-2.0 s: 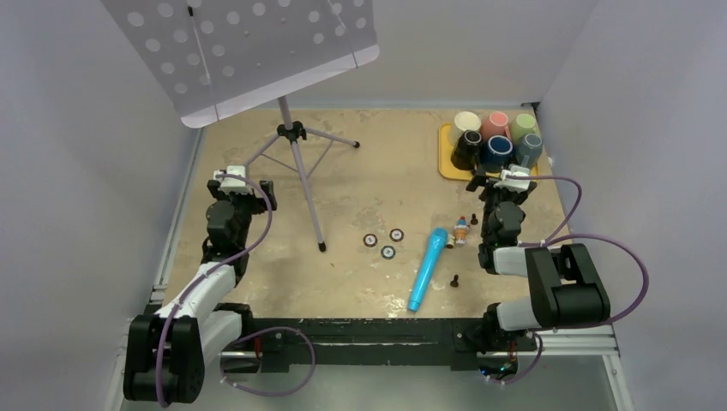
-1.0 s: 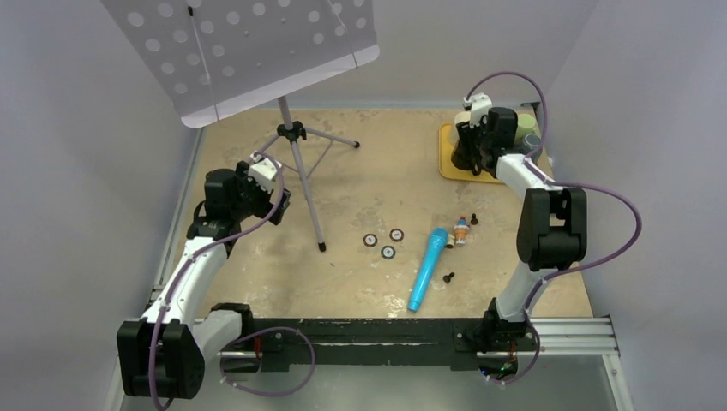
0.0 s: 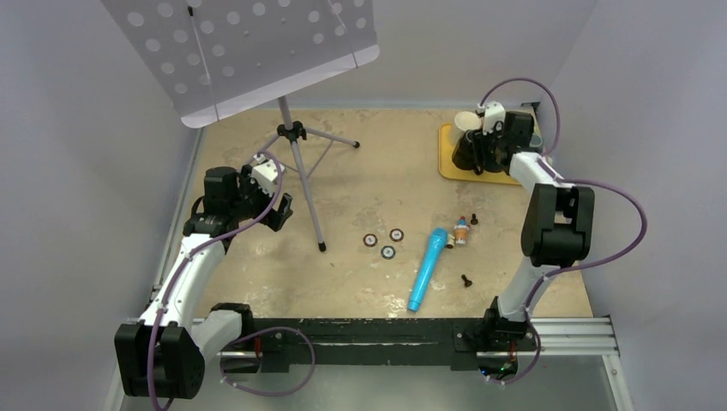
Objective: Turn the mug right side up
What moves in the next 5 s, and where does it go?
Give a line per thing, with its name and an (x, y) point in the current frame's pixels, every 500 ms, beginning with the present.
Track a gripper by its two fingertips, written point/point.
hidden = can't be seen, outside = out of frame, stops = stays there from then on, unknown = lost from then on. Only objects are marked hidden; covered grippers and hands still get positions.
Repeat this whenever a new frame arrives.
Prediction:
black mug: (467, 151) (465, 151) (465, 153) (442, 140) (367, 167) (349, 175) (360, 162) (340, 174) (307, 206) (272, 237) (262, 238)
robot's left gripper: (266, 192)/(291, 211) (266, 192)/(291, 211) (265, 194)/(289, 214) (287, 213)/(300, 233) (321, 184)/(331, 193) (329, 186)/(332, 193) (329, 192)/(331, 204) (334, 173)/(338, 182) (328, 193)/(329, 193) (267, 251)/(267, 253) (256, 247)/(256, 248)
robot's right gripper: (476, 155)/(491, 149) (471, 170)/(482, 166) (475, 169)/(478, 168) (450, 145)/(454, 143) (367, 190)/(369, 187) (351, 197)/(352, 194) (361, 186)/(362, 183) (349, 194)/(350, 191) (377, 170)/(399, 155) (452, 148)/(486, 149) (480, 141)/(513, 144)

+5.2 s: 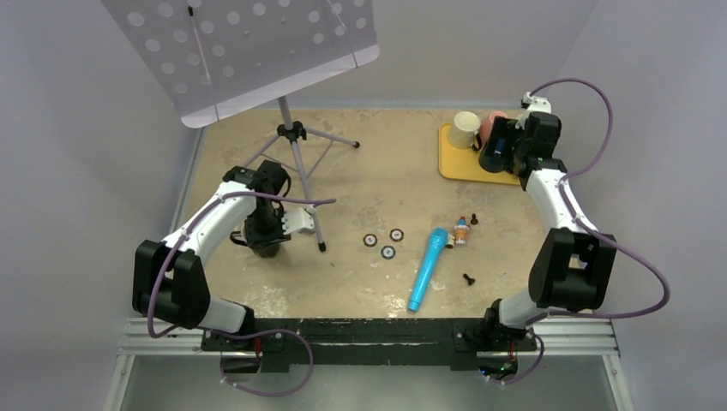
cream mug: (463, 129) (463, 129) (462, 129) (454, 131) (420, 137) (385, 144) (347, 176) (332, 186) (320, 196) (304, 248) (296, 262)
robot's left gripper: (258, 243)/(259, 251) (267, 218)/(273, 241) (281, 215)/(289, 237) (284, 216)/(292, 237) (297, 216)/(305, 236) (319, 193)/(324, 214) (328, 184)/(331, 202) (328, 184)/(330, 194) (318, 204)/(320, 206) (287, 277)/(287, 280) (289, 270)/(288, 282)
robot's right gripper: (490, 144)/(522, 149) (489, 136)/(514, 133) (475, 143)/(489, 136) (475, 141)/(476, 140) (471, 118)/(474, 117) (392, 159)/(394, 156) (353, 195)/(354, 192) (334, 194)/(335, 191) (353, 190)/(373, 167) (433, 156)/(467, 153) (497, 149)/(529, 157)

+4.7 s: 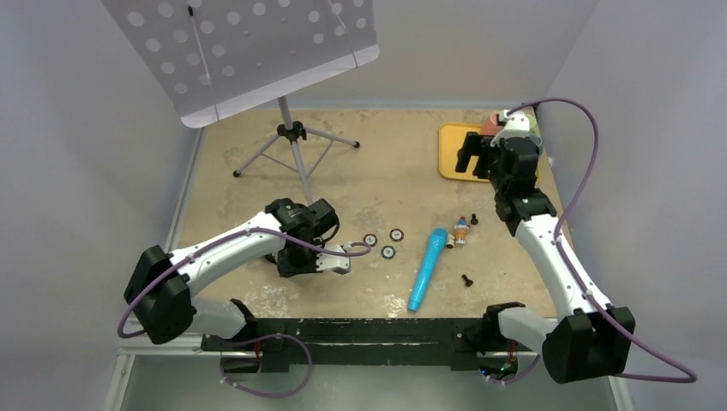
dark blue mug: hidden (498, 158) (495, 158) (474, 159) (463, 159) (462, 159) (463, 157) (429, 141) (392, 166) (358, 184) (348, 205)
robot's left gripper: (288, 273)/(288, 275) (292, 264)/(290, 285) (301, 251)/(300, 276) (301, 251)/(300, 276) (300, 250)/(299, 276) (300, 250)/(298, 276) (304, 246)/(302, 272) (320, 223)/(324, 257) (333, 205)/(333, 254) (343, 199)/(347, 240) (341, 196)/(342, 198)
robot's right gripper: (460, 152)/(494, 154) (506, 141)/(536, 150) (495, 148)/(517, 154) (462, 151)/(486, 154) (471, 177)/(492, 166) (477, 172)/(490, 162) (478, 167)/(480, 166) (460, 125)/(462, 123) (393, 190)/(394, 186) (357, 205)/(357, 201) (333, 201)/(334, 195)

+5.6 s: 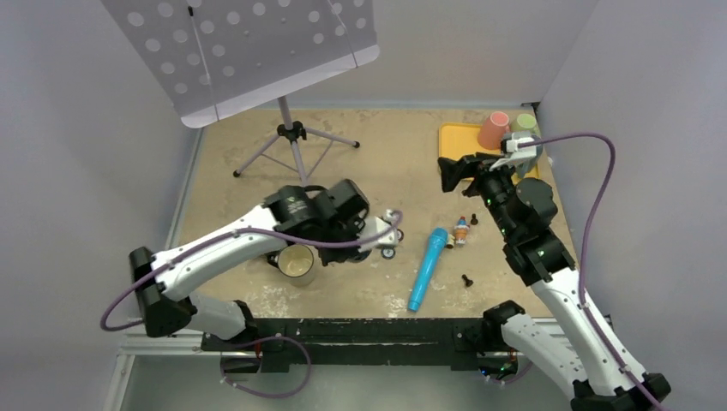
dark blue mug: (353, 241) (352, 261) stops
grey-green mug: (526, 153) (526, 153) (526, 153) (526, 152) (527, 151) (527, 151) (526, 153) (482, 147) (443, 164) (415, 170) (386, 166)
robot's left gripper: (343, 255)/(343, 259) (345, 275)/(344, 278) (349, 258)/(343, 286) (346, 235)/(342, 270) (345, 236)/(341, 271) (344, 237)/(340, 271) (343, 239)/(340, 274) (347, 223)/(353, 256) (363, 187)/(367, 224) (384, 193)/(383, 221) (378, 186)/(382, 199)
robot's right gripper: (439, 158)/(474, 153) (509, 148)/(541, 158) (522, 151)/(547, 155) (521, 151)/(539, 153) (522, 152)/(541, 154) (522, 160)/(538, 162) (529, 159)/(531, 159) (519, 126)/(523, 126) (443, 182)/(445, 178) (415, 196)/(415, 191) (385, 190)/(385, 186)

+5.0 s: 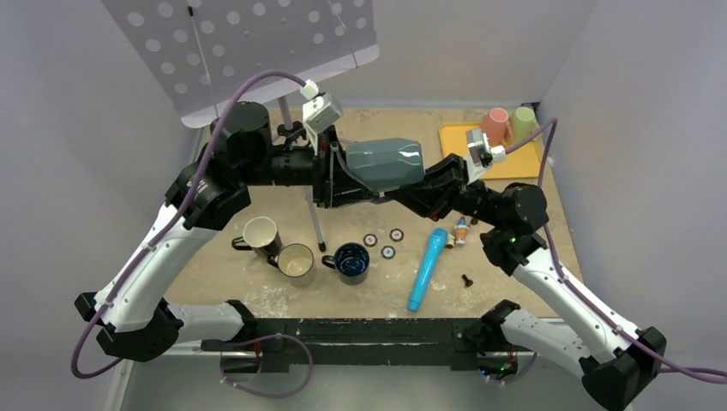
grey-green mug: (384, 166) (382, 162) (357, 195) (351, 199) stops
pink mug: (494, 127) (494, 127) (494, 127) (494, 127) (494, 127) (493, 127) (486, 130) (473, 126) (434, 104) (400, 133) (366, 162)
robot's left gripper: (378, 185)/(381, 194) (375, 185)/(377, 188) (357, 210)/(357, 212) (346, 205)/(349, 221) (343, 191)/(347, 215) (329, 202)/(332, 227) (329, 200)/(332, 225) (340, 202)/(344, 228) (345, 192)/(349, 229) (355, 187)/(355, 222) (358, 191)/(358, 193)
robot's right gripper: (384, 189)/(384, 185) (394, 177)/(419, 165) (459, 161)/(491, 166) (485, 133)/(517, 137) (497, 144)/(521, 140) (502, 136)/(512, 132) (491, 136)/(497, 134) (493, 135)/(496, 135) (426, 142)/(428, 138) (378, 204)/(378, 199) (352, 190)/(354, 182)

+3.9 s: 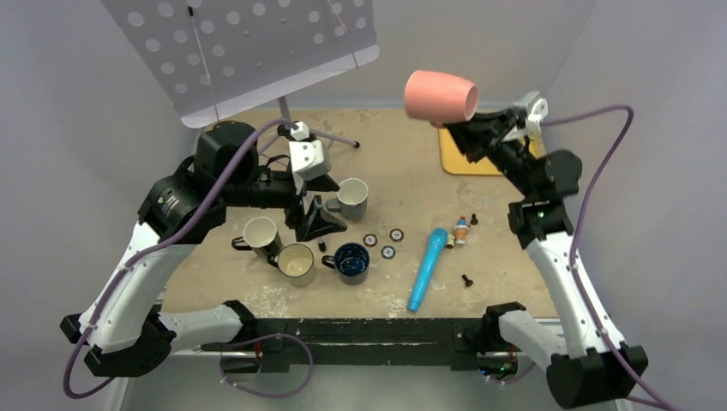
pink mug: (441, 98) (407, 127) (373, 156) (331, 186) (286, 201) (241, 216) (207, 228) stops
light green mug: hidden hidden hidden (521, 124) (521, 124) (521, 124) (521, 124) (521, 124) (520, 124) (516, 113) (510, 97)
robot's left gripper: (341, 189)/(348, 225) (350, 187)/(349, 226) (359, 196)/(360, 208) (313, 209)/(314, 212) (205, 243)/(207, 246) (202, 235)/(203, 236) (204, 231)/(214, 240) (211, 215)/(224, 228) (228, 213)/(241, 226) stops
robot's right gripper: (445, 112)/(448, 110) (387, 202)/(387, 198) (359, 189)/(359, 185) (355, 207)/(372, 177) (389, 178)/(417, 158) (429, 155)/(460, 146) (479, 142)/(511, 143) (519, 123)/(548, 119) (514, 132)/(539, 121) (496, 148)/(512, 138) (512, 138)/(514, 137)

